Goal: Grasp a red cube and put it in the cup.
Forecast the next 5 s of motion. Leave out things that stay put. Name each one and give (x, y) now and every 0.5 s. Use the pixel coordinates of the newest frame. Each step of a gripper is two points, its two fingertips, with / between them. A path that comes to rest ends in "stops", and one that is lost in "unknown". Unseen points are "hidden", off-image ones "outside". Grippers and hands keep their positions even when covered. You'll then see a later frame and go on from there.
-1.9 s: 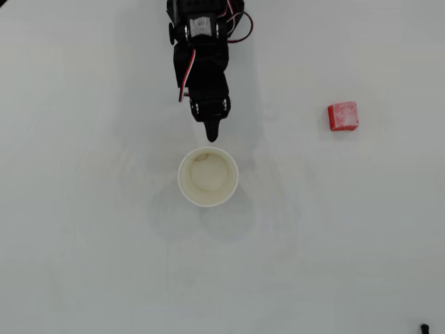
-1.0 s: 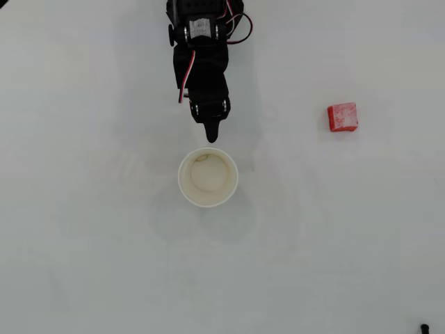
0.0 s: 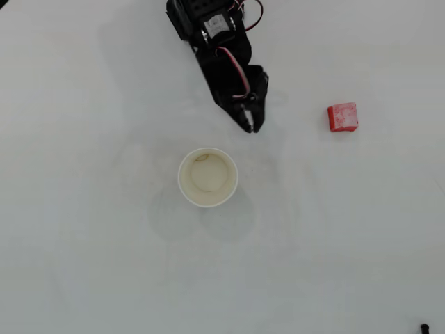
red cube: (343, 117) (343, 117) (343, 117) (343, 117) (343, 117) (343, 117) (345, 117) (353, 119) (360, 120) stops
gripper: (249, 130)/(250, 130) (281, 114)/(287, 110) (285, 103)/(291, 99) (290, 106)/(301, 97) (297, 105)/(309, 92) (305, 113)/(318, 100) (310, 125)/(323, 113) (323, 134)/(339, 122) (317, 142)/(337, 128) (323, 139)/(344, 123) (337, 121)/(368, 90)

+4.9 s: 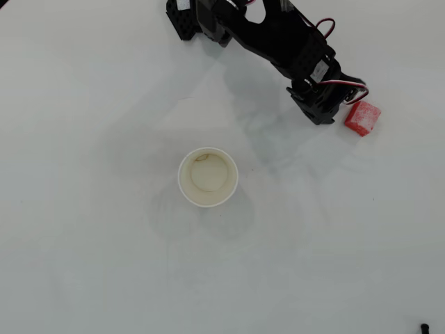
red cube: (362, 118) (363, 119) (363, 119) (358, 130) (352, 136) (350, 134) (339, 138) (309, 154) (284, 168) (275, 172) (263, 177)
gripper: (337, 122)/(364, 95) (338, 124)/(369, 92) (341, 137)/(374, 107) (341, 140)/(361, 123) (341, 140)/(355, 129) (340, 140)/(355, 129) (329, 144)/(345, 133) (295, 170)/(312, 163) (274, 172)/(292, 167) (265, 178)/(283, 174) (254, 182)/(272, 179)

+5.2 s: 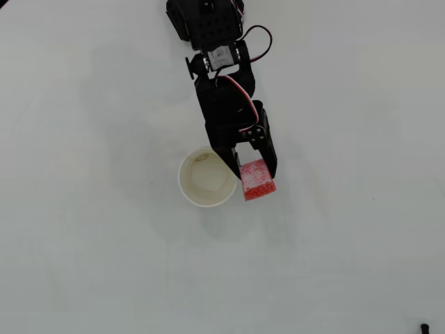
red cube: (257, 180) (248, 182) (231, 182) (215, 182) (212, 180) (210, 170) stops
gripper: (249, 185)/(268, 182) (239, 189)/(259, 187) (224, 187)/(242, 187) (207, 187)/(225, 188) (204, 185)/(227, 187) (204, 183)/(249, 187) (201, 180)/(241, 184) (196, 186)/(228, 194) (212, 171)/(223, 174) (211, 172)/(219, 174) (157, 171)/(162, 174)

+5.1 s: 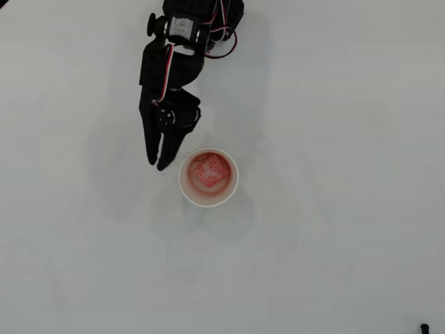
gripper: (153, 169)/(156, 171) (162, 147)/(162, 147) (211, 137)/(211, 137) (225, 134)/(225, 134) (214, 116)/(214, 116) (216, 125)/(216, 125) (217, 135)/(217, 135) (209, 135)/(209, 135) (209, 139)/(209, 139) stops

